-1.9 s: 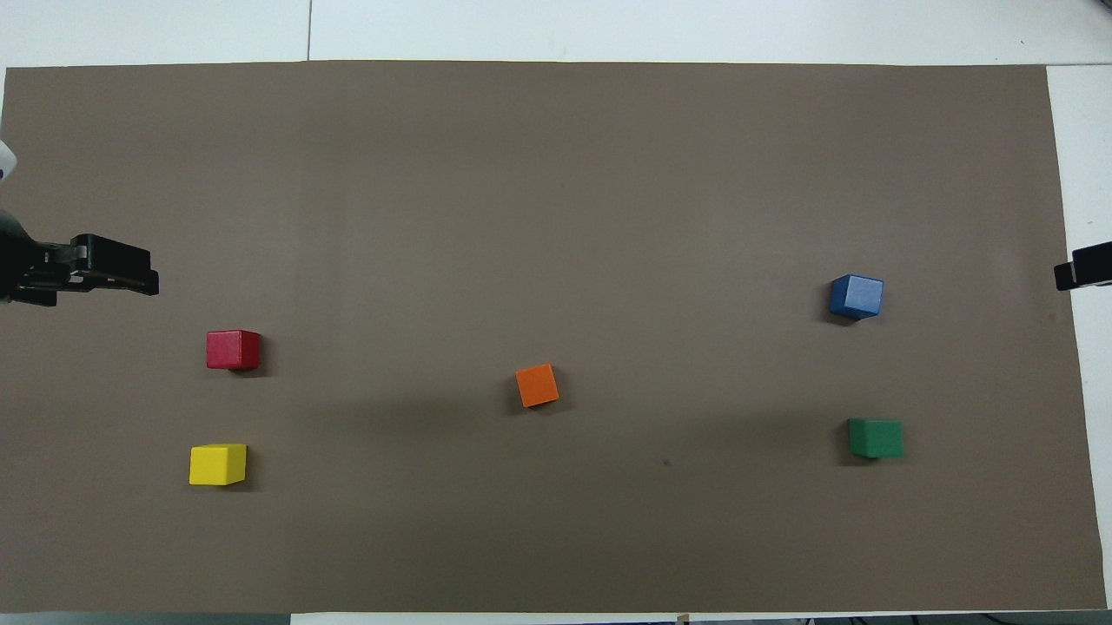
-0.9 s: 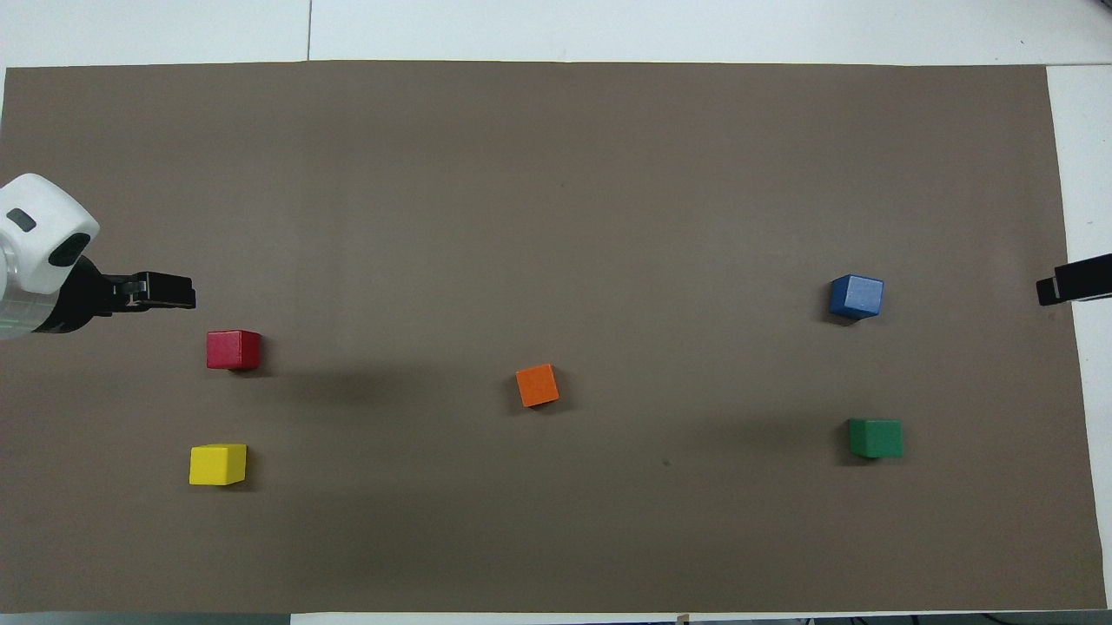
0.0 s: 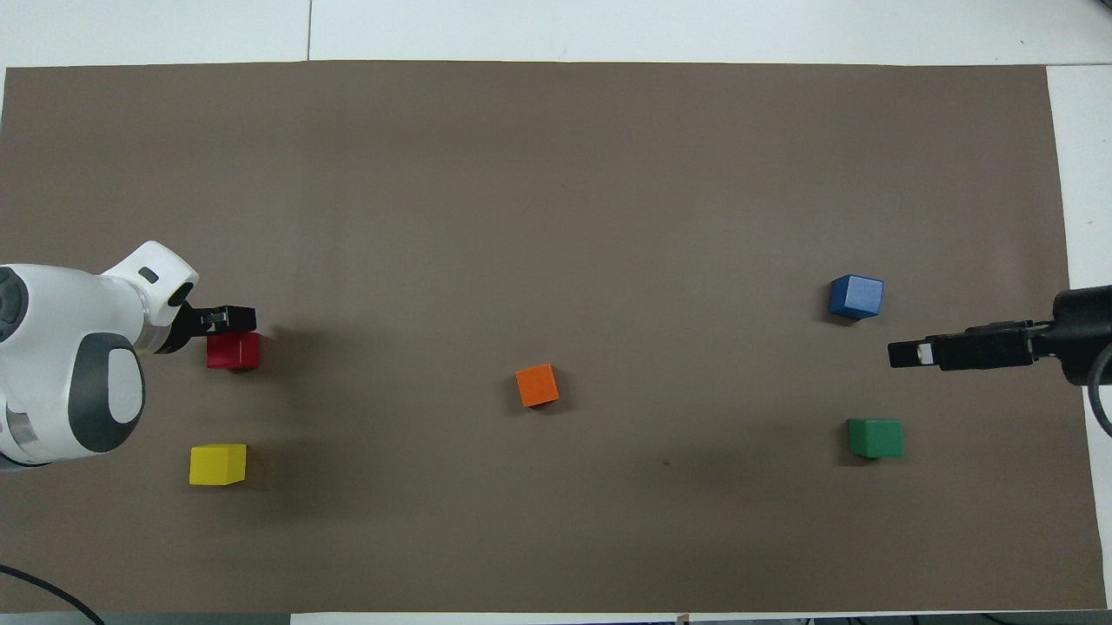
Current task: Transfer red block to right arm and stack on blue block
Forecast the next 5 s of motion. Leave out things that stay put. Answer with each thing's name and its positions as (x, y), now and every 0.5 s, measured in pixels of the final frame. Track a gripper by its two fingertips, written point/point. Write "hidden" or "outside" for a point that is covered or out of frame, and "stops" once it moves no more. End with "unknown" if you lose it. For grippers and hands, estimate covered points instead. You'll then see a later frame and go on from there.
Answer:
red block: (233, 351) (226, 353) (226, 359) (348, 402) (463, 447) (519, 491) (514, 495) (515, 494) (527, 510) (530, 507) (525, 501)
robot's left gripper: (246, 318)/(184, 327) (249, 336)/(201, 343) (238, 337)/(193, 350) (322, 385)/(274, 429) (494, 389)/(470, 449) (524, 448)/(504, 508) (517, 454)/(499, 513) (517, 452)/(499, 511) (527, 466)/(508, 525) (539, 465)/(525, 525) (524, 459)/(511, 519)
robot's right gripper: (926, 346)/(892, 354) (833, 362)/(831, 376) (777, 399)/(811, 419) (713, 432)/(776, 458) (609, 476)/(681, 514) (569, 473)/(637, 515) (536, 463)/(604, 509) (518, 455)/(592, 504) (501, 445)/(578, 495) (481, 465)/(557, 515) (489, 483)/(539, 510)

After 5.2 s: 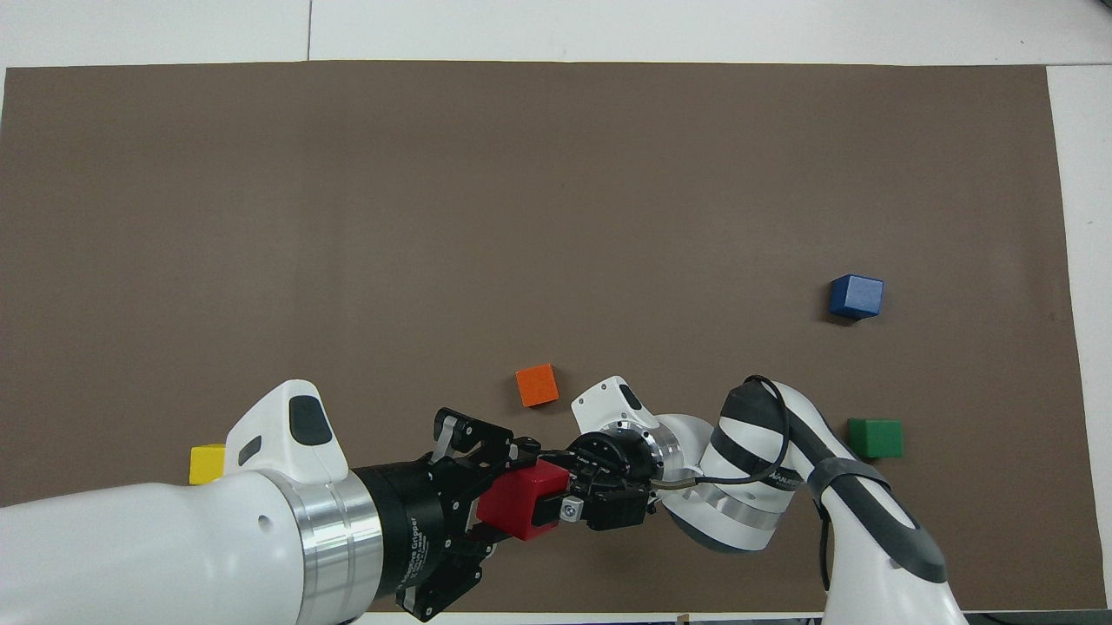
red block: (523, 500) (529, 482) (541, 436) (629, 380) (735, 385) (810, 375) (879, 355) (914, 321) (898, 294) (891, 289) (880, 290)
robot's left gripper: (525, 459)/(511, 520) (532, 446)/(508, 552) (426, 414)/(406, 525) (337, 374)/(318, 481) (163, 338)/(108, 416) (136, 316)/(34, 347) (108, 294)/(3, 315) (116, 284)/(16, 305) (119, 293)/(16, 313) (125, 301)/(23, 316) (132, 303)/(29, 316)
robot's right gripper: (489, 484)/(539, 510) (484, 482)/(533, 508) (503, 432)/(550, 455) (597, 370)/(634, 387) (701, 379)/(720, 398) (795, 365)/(782, 382) (891, 343)/(849, 351) (937, 314)/(886, 314) (911, 297)/(866, 297) (908, 289)/(867, 283) (899, 289)/(858, 283)

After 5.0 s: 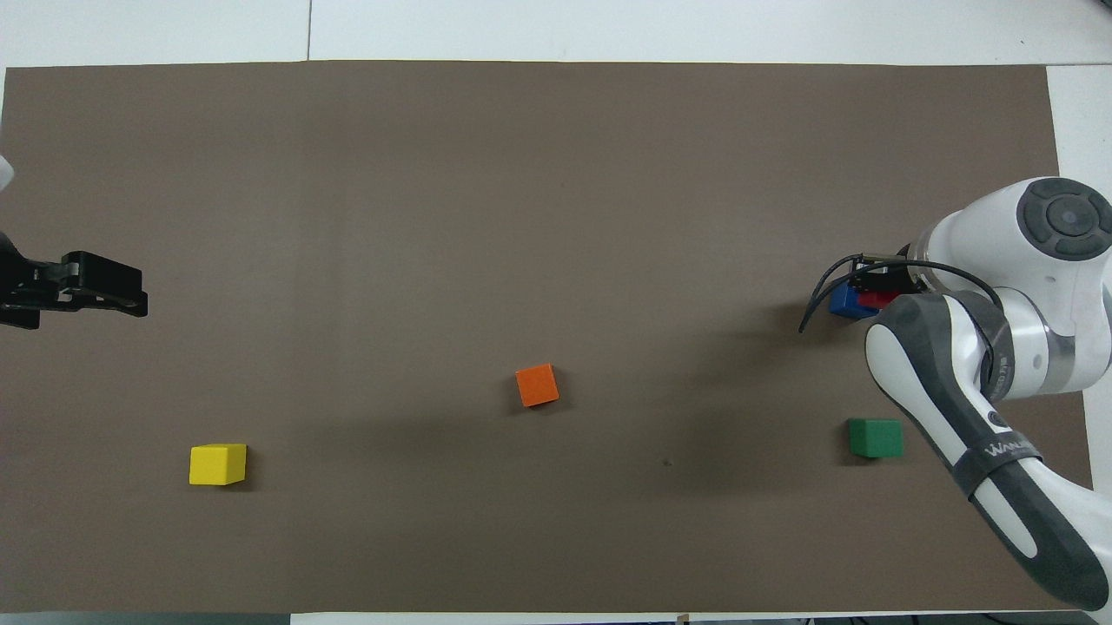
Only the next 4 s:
robot's left gripper: (132, 303)/(28, 316) (136, 298)/(35, 312) (115, 303)/(8, 317) outside outside (75, 328)/outside (125, 293)/(21, 307) (132, 291)/(30, 305) (131, 292)/(30, 306)
robot's right gripper: (900, 288)/(860, 283) (886, 289)/(847, 283) (888, 291)/(837, 281) (905, 284)/(839, 273) (985, 256)/(902, 250) (1082, 280)/(985, 287) outside/(1037, 273) stops

